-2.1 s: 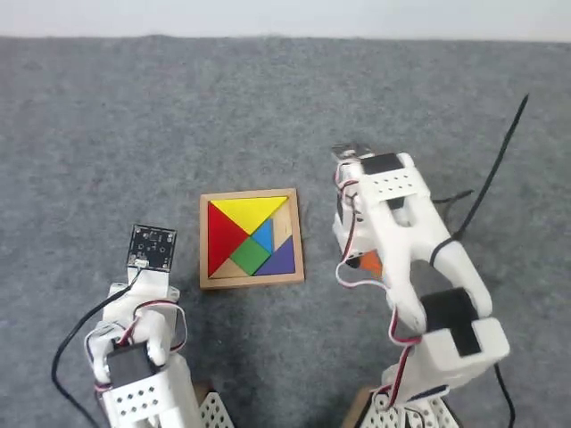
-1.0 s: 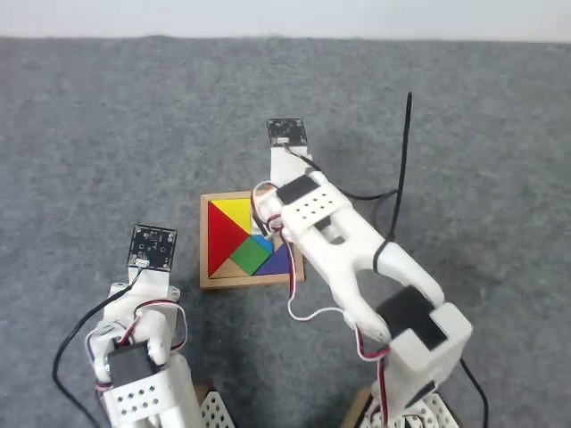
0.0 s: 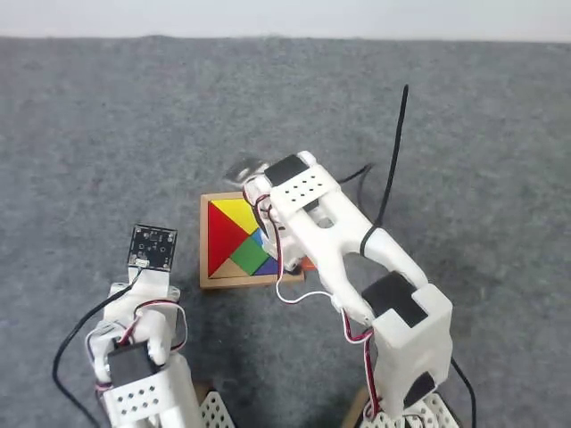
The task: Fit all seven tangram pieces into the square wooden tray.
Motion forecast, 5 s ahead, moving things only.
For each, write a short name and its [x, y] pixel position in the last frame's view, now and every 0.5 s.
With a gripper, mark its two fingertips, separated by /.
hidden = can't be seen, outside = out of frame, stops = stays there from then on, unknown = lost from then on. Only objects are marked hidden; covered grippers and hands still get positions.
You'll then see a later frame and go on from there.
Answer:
orange parallelogram tangram piece: [297, 253] [291, 265] [290, 266] [290, 266] [290, 266] [290, 266] [288, 273] [285, 280] [283, 287] hidden hidden
right gripper: [287, 259]/[303, 243] [285, 270]/[298, 252] [293, 271]/[304, 254] [317, 285]/[317, 264] [326, 290]/[318, 260] [328, 292]/[311, 246] [321, 293]/[308, 254] [315, 294]/[305, 262] [308, 295]/[302, 270] [300, 300]/[294, 267] [293, 304]/[286, 263]

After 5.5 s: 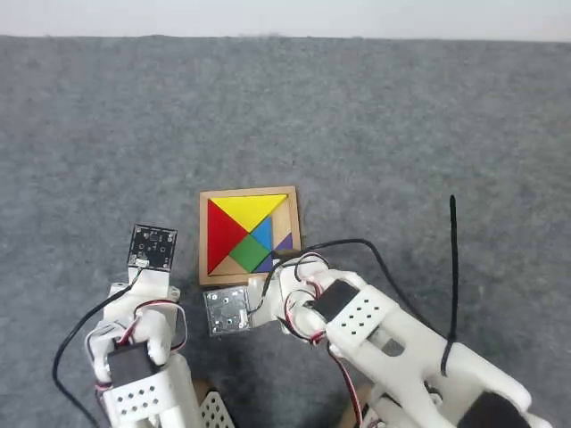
orange parallelogram tangram piece: hidden hidden [274, 303] [275, 306] hidden hidden hidden [270, 227] [273, 226] [277, 225] [281, 224]
right gripper: [285, 309]/[278, 259] [282, 311]/[276, 275] [279, 312]/[274, 287] [280, 312]/[275, 288] [280, 316]/[274, 295] [278, 308]/[274, 288] [275, 297]/[273, 276] [263, 235]/[280, 223] [262, 227]/[284, 222] [268, 219]/[289, 213] [274, 210]/[295, 203]

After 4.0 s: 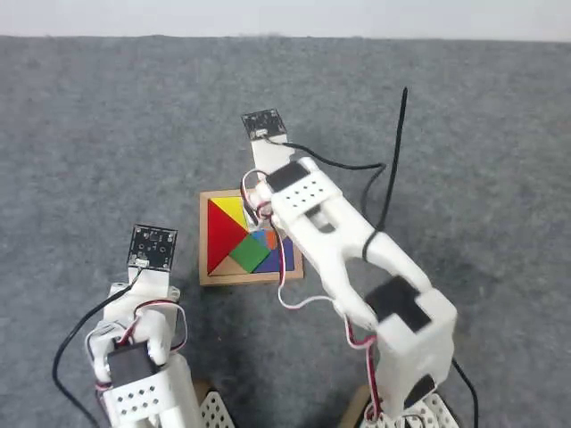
right gripper: [262, 227]/[284, 222] [268, 219]/[289, 213] [274, 210]/[295, 203] [278, 220]/[295, 211] [279, 235]/[289, 224] [279, 232]/[287, 221] [278, 231]/[286, 220] [290, 231]/[296, 220] [319, 251]/[327, 242] [338, 278]/[347, 270] [348, 305]/[357, 298]

